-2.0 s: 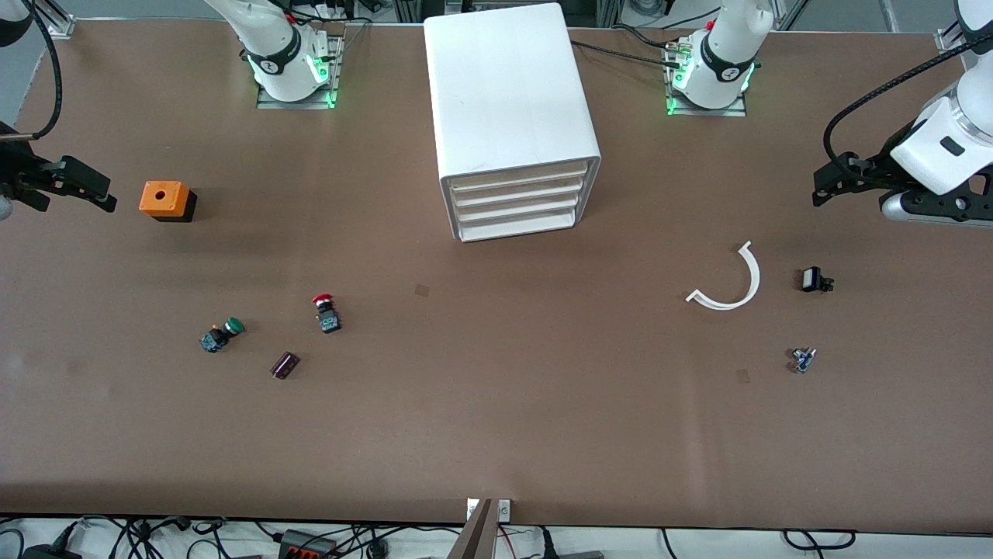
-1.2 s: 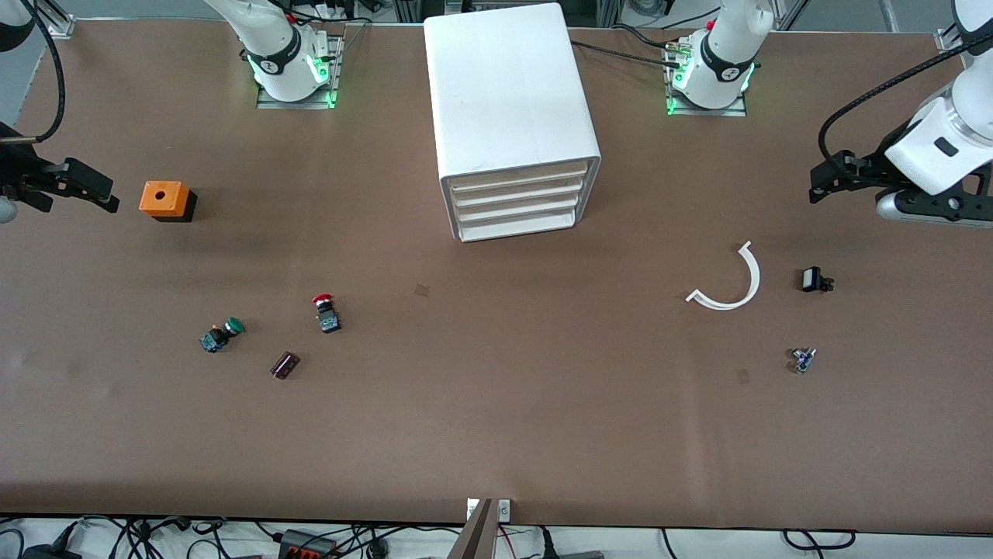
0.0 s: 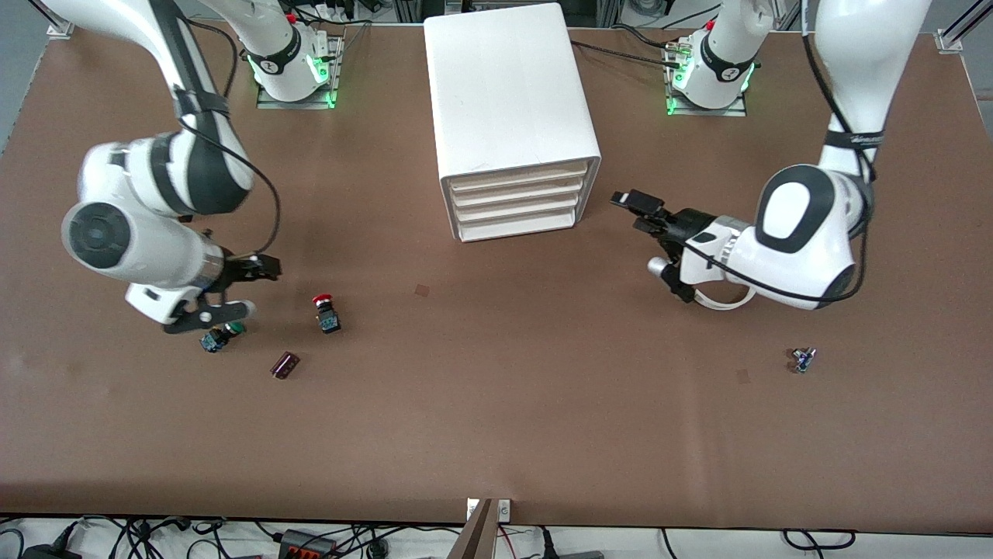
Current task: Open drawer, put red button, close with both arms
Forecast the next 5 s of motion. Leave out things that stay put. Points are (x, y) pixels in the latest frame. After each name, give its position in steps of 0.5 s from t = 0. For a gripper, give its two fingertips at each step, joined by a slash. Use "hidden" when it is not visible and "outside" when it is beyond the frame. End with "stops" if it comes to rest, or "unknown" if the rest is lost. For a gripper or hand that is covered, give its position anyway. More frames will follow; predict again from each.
white drawer: (509, 118) (509, 118) (509, 118) (509, 118) (509, 123) (514, 155) (520, 188) stops
robot's left gripper: (614, 197)/(635, 220) (553, 198)/(567, 223) (552, 190)/(560, 215) (545, 187)/(548, 199) (543, 191)/(544, 196) (550, 235)/(551, 240) (562, 249)/(565, 267) (600, 249)/(622, 272) (672, 267)/(720, 278) (705, 285)/(758, 292) (700, 293)/(753, 298)
robot's right gripper: (223, 286)/(270, 276) (291, 315)/(334, 301) (300, 327)/(341, 314) (302, 325)/(340, 313) (313, 322)/(331, 317) (310, 342)/(330, 335) (326, 328)/(349, 318) (430, 277)/(452, 269) (478, 260)/(499, 253) (494, 254)/(516, 249) (511, 245)/(532, 240)

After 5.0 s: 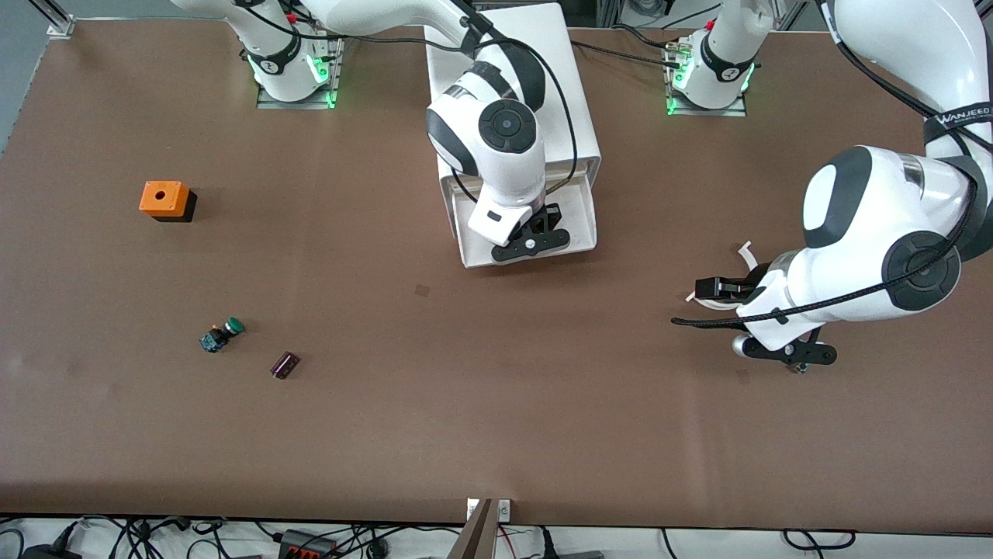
red push button: hidden hidden hidden (517, 233) (517, 233) (515, 225) (513, 216) (511, 208) hidden (507, 179) (507, 179)
white drawer: (520, 188) (520, 188) (520, 188) (520, 188) (520, 188) (518, 179) (517, 169) (515, 160) (510, 126) (509, 119) (509, 118)
robot's left gripper: (700, 293)/(753, 298) (700, 293)/(753, 298) (700, 293)/(753, 298) (683, 302)/(735, 303) (595, 310)/(642, 304) (527, 286)/(571, 282) (514, 268)/(558, 265) (507, 242)/(549, 238) (502, 218)/(544, 215) (500, 205)/(541, 202) (505, 211)/(547, 209)
robot's right gripper: (511, 245)/(532, 240) (504, 242)/(525, 238) (500, 241)/(536, 235) (443, 281)/(495, 281) (279, 322)/(335, 325) (199, 318)/(254, 323) (117, 287)/(174, 298) (30, 249)/(93, 255) (45, 231)/(106, 234) (55, 206)/(116, 210) (64, 204)/(124, 207)

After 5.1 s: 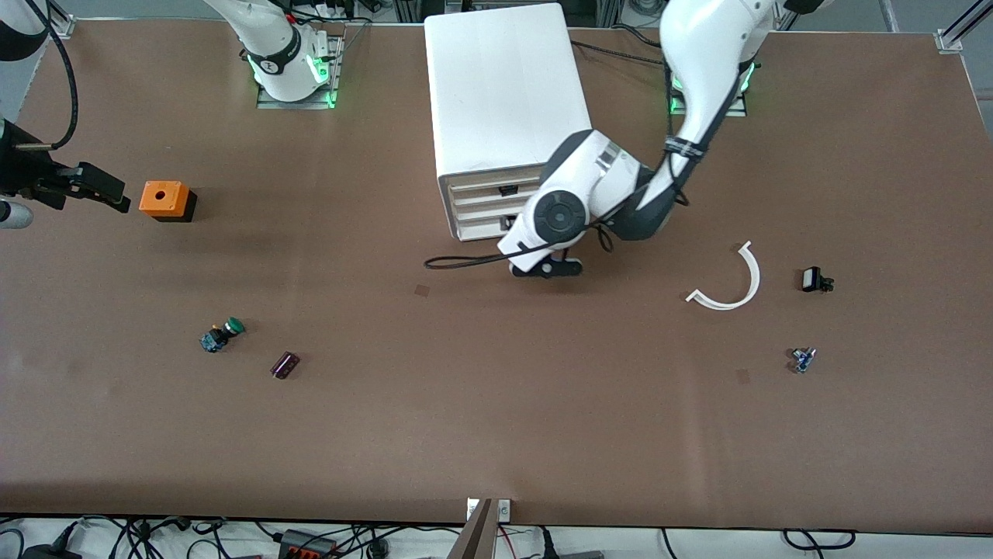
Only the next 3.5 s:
robot's left gripper: (515, 222)/(558, 221) (609, 275)/(659, 275) (737, 253)/(792, 262) (829, 212)/(891, 223) (816, 205)/(877, 216) stops

